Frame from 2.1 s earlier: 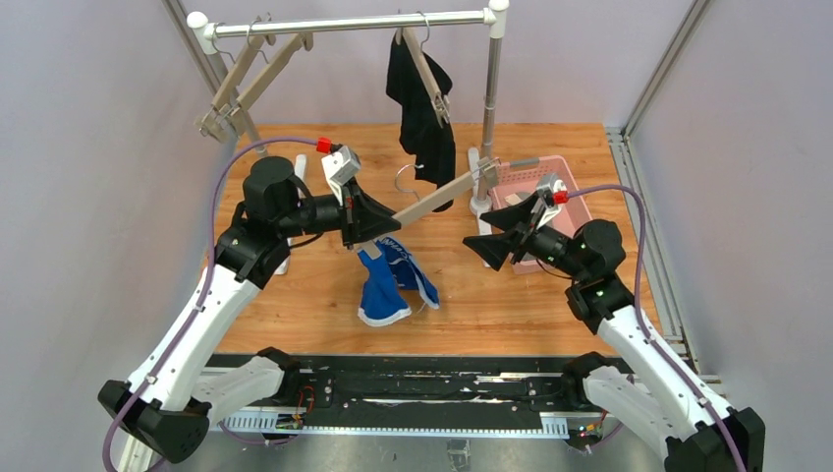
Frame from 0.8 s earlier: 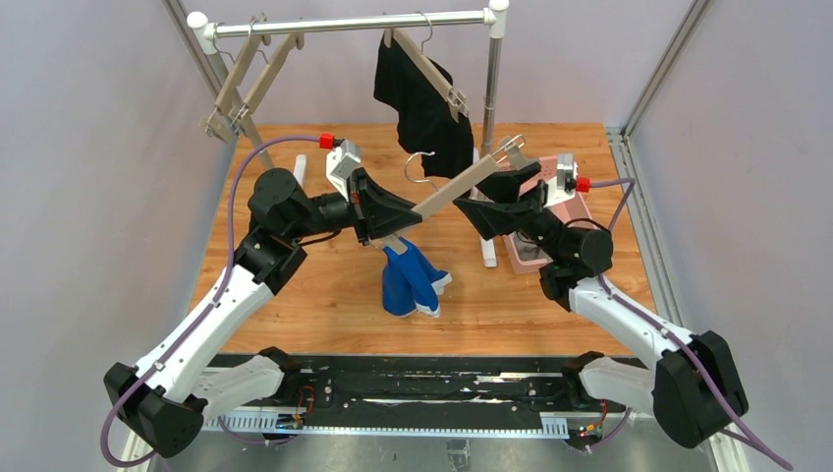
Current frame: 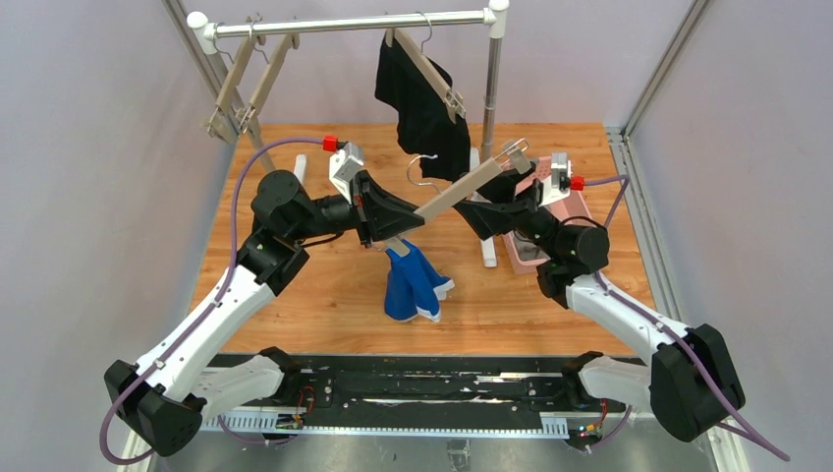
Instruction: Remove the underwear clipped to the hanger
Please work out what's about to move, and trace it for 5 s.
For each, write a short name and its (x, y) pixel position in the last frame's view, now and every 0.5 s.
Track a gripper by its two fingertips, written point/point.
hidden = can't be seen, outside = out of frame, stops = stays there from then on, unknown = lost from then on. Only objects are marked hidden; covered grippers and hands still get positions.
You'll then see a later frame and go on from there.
blue underwear: (415, 283) (416, 282) (419, 276) (420, 277) (419, 283) (418, 286) (420, 285) (421, 283) (424, 286) (433, 288) (431, 299)
beige clip hanger: (456, 193) (461, 192) (463, 184) (465, 187) (463, 192) (462, 195) (462, 194) (463, 194) (467, 197) (479, 201) (479, 201)
robot's left gripper: (424, 216)/(424, 217) (427, 215)/(428, 216) (432, 207)/(432, 208) (434, 207)/(435, 208) (431, 219)/(431, 220) (426, 221)/(426, 222) (429, 217)/(429, 219) (430, 215)/(430, 220) (419, 208)/(425, 236) stops
robot's right gripper: (454, 199)/(461, 174) (458, 202)/(466, 176) (455, 206)/(464, 180) (457, 211)/(465, 182) (455, 205)/(464, 177) (456, 198)/(464, 170) (455, 183)/(456, 180) (457, 185)/(458, 181) (456, 189)/(456, 185) (470, 196)/(471, 192) (469, 194)/(470, 190)

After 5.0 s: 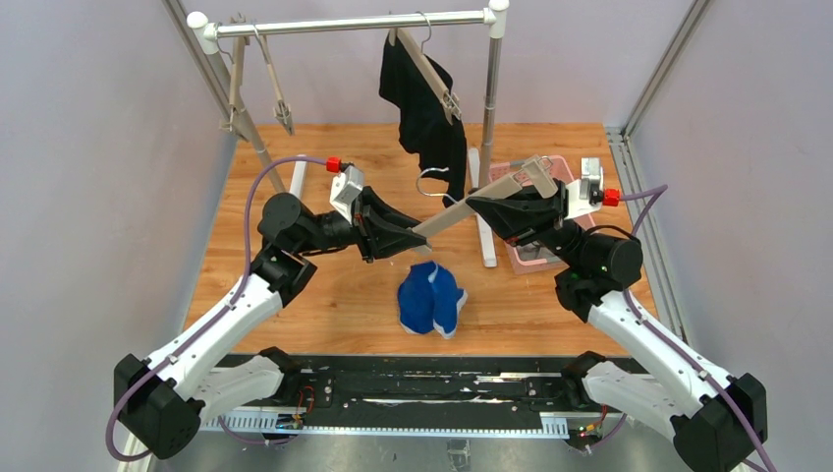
blue underwear: (431, 300) (440, 308) (445, 313) (445, 313) (445, 313) (445, 313) (444, 313) (440, 314) (448, 290) (498, 239) (534, 211)
beige clip hanger: (479, 201) (474, 198) (471, 197) (469, 195) (448, 190) (386, 198) (347, 192) (348, 160) (345, 122) (340, 95) (335, 72)
robot's left gripper: (426, 230)/(427, 237) (430, 212)/(432, 230) (431, 209)/(432, 227) (436, 224)/(436, 226) (424, 224)/(425, 225) (346, 232)/(347, 233) (341, 232)/(342, 232) (344, 194)/(346, 194) (341, 152)/(343, 152) (344, 125)/(346, 124) (340, 99)/(341, 98)
robot's right gripper: (469, 194)/(470, 190) (463, 191)/(464, 187) (460, 191)/(461, 187) (458, 188)/(459, 185) (456, 202)/(463, 176) (436, 253)/(454, 230) (435, 315)/(453, 293) (439, 315)/(440, 314) (450, 278)/(451, 276) (515, 221)/(517, 221) (562, 187)/(564, 187)

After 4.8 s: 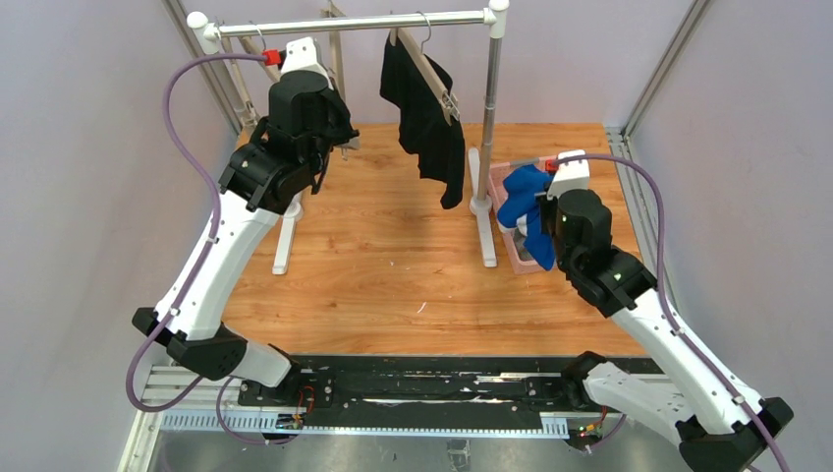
blue underwear: (530, 213) (542, 207) (543, 207) (542, 214) (544, 220) (545, 223) (546, 223) (549, 219) stops
beige clip hanger: (336, 76) (333, 64) (328, 55) (324, 55) (318, 64) (313, 71) stops
black underwear: (426, 112) (425, 112) (424, 111) (424, 109) (424, 111) (424, 113) (423, 113) (422, 113) (422, 114) (420, 119) (413, 126)
robot's left gripper: (343, 111)/(344, 110) (340, 89)/(342, 89) (327, 77)/(329, 77) (325, 76)/(328, 76) (311, 82)/(325, 79) (289, 86)/(306, 81) (307, 69)/(322, 68) (368, 70)/(380, 71) (374, 68)/(388, 69) (383, 62)/(406, 65) (379, 65)/(417, 72)
robot's right gripper: (552, 195)/(555, 195) (577, 186)/(579, 187) (567, 182)/(569, 182) (570, 195)/(572, 195) (549, 206)/(576, 205) (550, 197)/(578, 196) (521, 190)/(532, 187) (483, 171)/(484, 171) (442, 164)/(443, 163) (423, 177)/(424, 177) (426, 177)/(427, 176)

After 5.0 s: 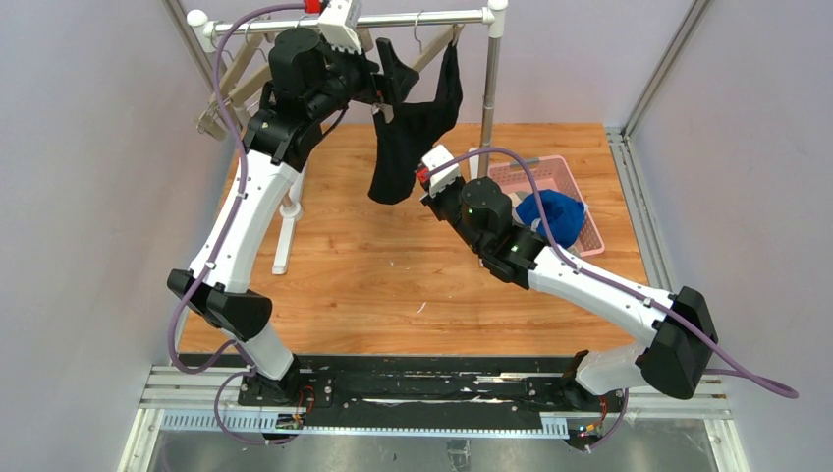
black underwear: (413, 126) (413, 126) (414, 121) (416, 117) (413, 123) (412, 122) (412, 119) (417, 113) (418, 108) (412, 104) (408, 104)
beige clip hanger: (418, 65) (417, 64) (417, 63) (417, 62) (416, 63) (417, 63) (416, 62) (418, 59) (416, 54) (408, 50) (400, 51)
robot's left gripper: (379, 66)/(417, 73) (368, 72)/(408, 76) (370, 64)/(410, 66) (377, 72)/(404, 77) (362, 61)/(396, 73) (365, 48)/(393, 59) (377, 52)/(400, 63) (379, 62)/(399, 73) (398, 74)/(400, 75) (400, 68)/(402, 69) (386, 73)/(388, 74)
robot's right gripper: (426, 177)/(427, 176) (427, 178)/(428, 177) (428, 183)/(430, 181) (429, 185)/(430, 183) (425, 187)/(427, 186) (424, 189)/(425, 187) (424, 189)/(425, 187) (421, 192)/(423, 191) (422, 196)/(424, 194) stops

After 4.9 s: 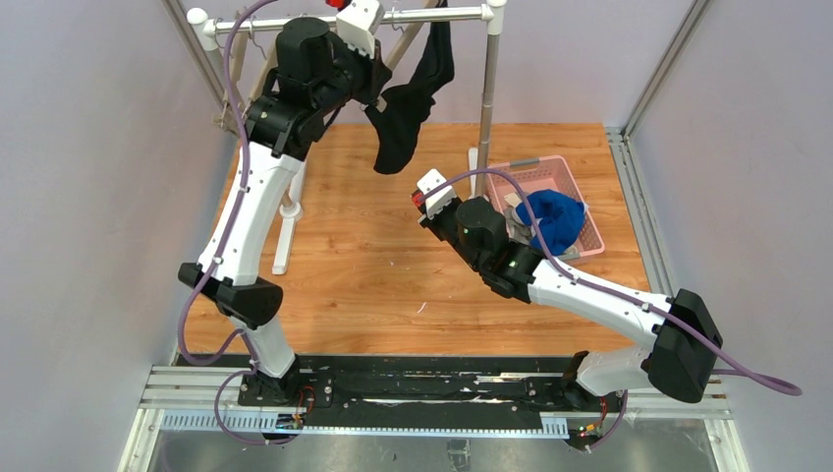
black underwear: (409, 102) (389, 147) (377, 221) (399, 264) (403, 278) (403, 284) (404, 286) (389, 292) (368, 298) (387, 276) (410, 276)
beige clip hanger: (401, 50) (385, 94) (379, 170) (398, 215) (403, 230) (405, 238) (406, 240) (407, 236) (409, 226) (414, 194) (433, 182)
robot's left gripper: (388, 70)/(390, 71) (370, 119)/(371, 119) (357, 198)/(358, 199) (374, 235)/(375, 236) (377, 247)/(377, 248) (375, 256)/(376, 258) (375, 258)/(375, 259) (375, 257)/(375, 258) (378, 243)/(379, 244) (391, 217)/(392, 217) (409, 212)/(409, 212)
robot's right gripper: (426, 199)/(429, 197) (429, 198)/(432, 195) (471, 186)/(493, 172) (460, 226)/(466, 200) (466, 231)/(470, 200) (465, 229)/(468, 198) (460, 226)/(461, 203) (457, 218)/(456, 210) (468, 208)/(476, 190) (491, 205)/(512, 189) (473, 193)/(485, 172)

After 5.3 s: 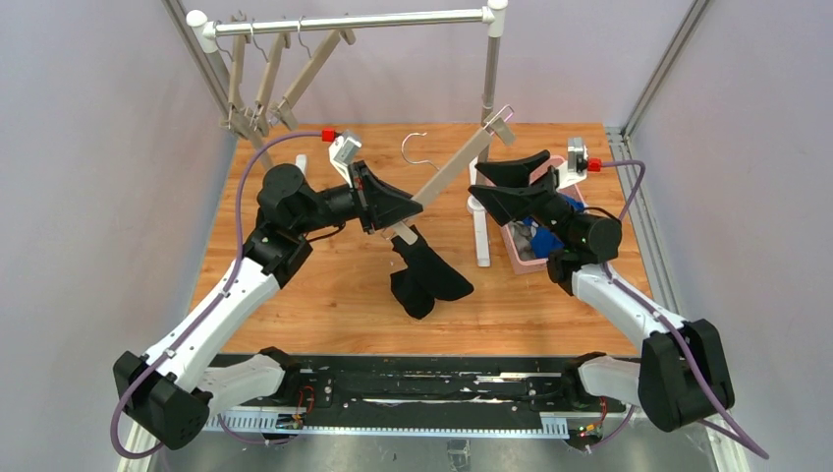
black underwear: (426, 275) (439, 283) (441, 277) (442, 272) (445, 271) (448, 271) (456, 269) (454, 272) (456, 293) stops
beige clip hanger: (446, 173) (461, 178) (467, 176) (470, 174) (473, 176) stops
robot's left gripper: (421, 205)/(422, 206) (434, 211)/(434, 212) (441, 206)/(441, 206) (441, 201)/(447, 213) (424, 202)/(436, 220) (436, 211)/(440, 218) (443, 218)/(446, 224) (436, 217)/(446, 239) (440, 224)/(443, 233) (434, 205)/(441, 229) (441, 195)/(448, 213)
robot's right gripper: (472, 185)/(477, 163) (473, 172)/(477, 148) (469, 160)/(469, 157) (467, 163)/(467, 161) (470, 167)/(471, 164) stops

